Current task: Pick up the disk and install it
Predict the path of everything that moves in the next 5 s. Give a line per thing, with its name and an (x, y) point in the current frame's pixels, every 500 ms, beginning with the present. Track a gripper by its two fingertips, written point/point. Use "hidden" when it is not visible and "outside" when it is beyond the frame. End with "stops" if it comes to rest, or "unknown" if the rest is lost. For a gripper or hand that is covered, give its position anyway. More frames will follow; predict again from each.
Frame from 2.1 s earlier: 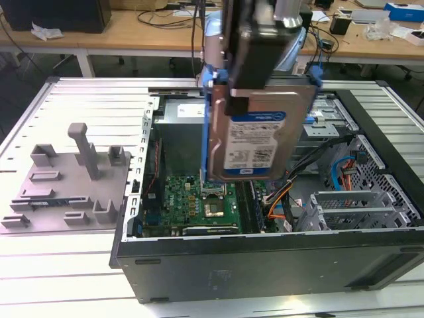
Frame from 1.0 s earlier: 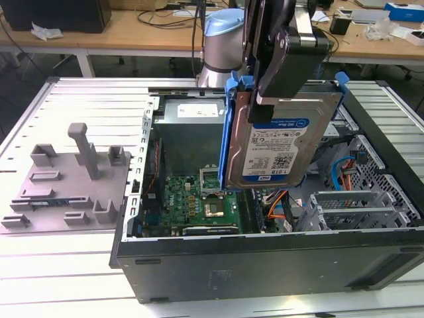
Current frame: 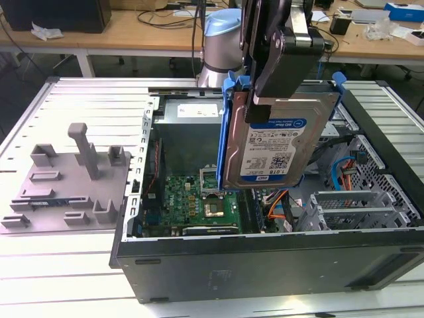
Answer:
hard drive in blue caddy: (274, 138) (273, 138) (285, 139) (300, 139) (314, 140) (326, 140) (339, 141) (354, 141) (365, 141) (375, 142) (379, 142)
gripper: (251, 103)/(256, 118) (250, 103)/(255, 118) (258, 103)/(263, 118) (277, 103)/(284, 118) (292, 103)/(300, 119) (307, 104)/(316, 119) (321, 104)/(331, 120) (337, 105)/(348, 121) (347, 106)/(358, 121) (359, 106)/(371, 121) (369, 106)/(381, 122)

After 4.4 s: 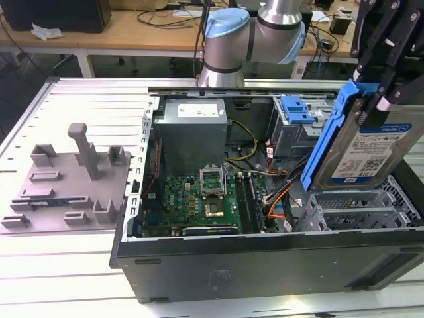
hard drive in blue caddy: (374, 142) (378, 142) (383, 142) (388, 143) (392, 143) (392, 144) (393, 144) (393, 145) (393, 146) stops
gripper: (357, 106)/(369, 121) (368, 106)/(380, 122) (372, 106)/(384, 122) (374, 107)/(387, 123) (377, 108)/(390, 123) (377, 108)/(390, 124) (377, 109)/(390, 124) (377, 110)/(390, 125) (377, 111)/(390, 126) stops

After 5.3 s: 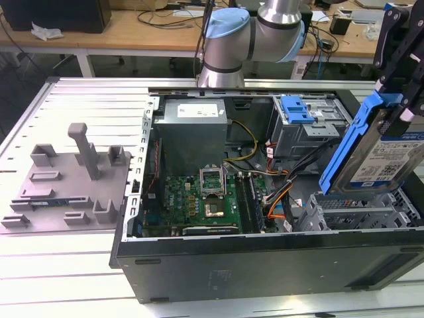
hard drive in blue caddy: (392, 149) (392, 150) (391, 151) (391, 152) (390, 153) (390, 155) (389, 156) (388, 157) stops
gripper: (376, 114)/(389, 130) (376, 115)/(388, 131) (375, 117)/(387, 132) (375, 118)/(387, 133) (374, 119)/(387, 135) (374, 121)/(386, 136) (373, 122)/(386, 138) (373, 123)/(385, 139) stops

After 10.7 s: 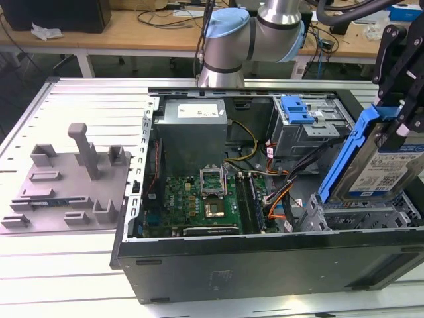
hard drive in blue caddy: (390, 160) (390, 160) (390, 160) (388, 160) (386, 162) (385, 164) (383, 167) (382, 169) (380, 172) (376, 176) (373, 180)
gripper: (375, 127)/(387, 143) (374, 128)/(385, 143) (374, 128)/(386, 143) (373, 128)/(385, 143) (372, 129)/(383, 145) (371, 132)/(382, 147) (369, 135)/(379, 151) (367, 138)/(377, 154) (365, 141)/(375, 157) (363, 145)/(373, 161) (361, 149)/(371, 164)

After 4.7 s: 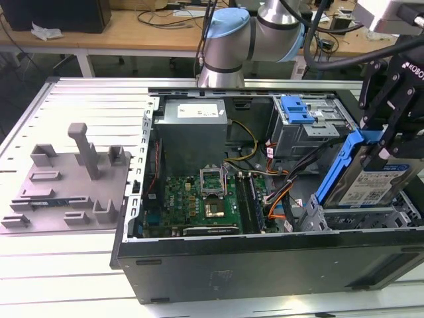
hard drive in blue caddy: (375, 178) (371, 182) (365, 188) (356, 199) (346, 209) (337, 220) stops
gripper: (362, 147)/(372, 163) (360, 151)/(370, 166) (357, 156)/(366, 172) (355, 156)/(366, 176) (354, 154)/(368, 177) (354, 154)/(368, 177) (354, 154)/(368, 177) (348, 153)/(362, 175) (342, 148)/(355, 168) (344, 138)/(357, 157) (347, 135)/(361, 152)

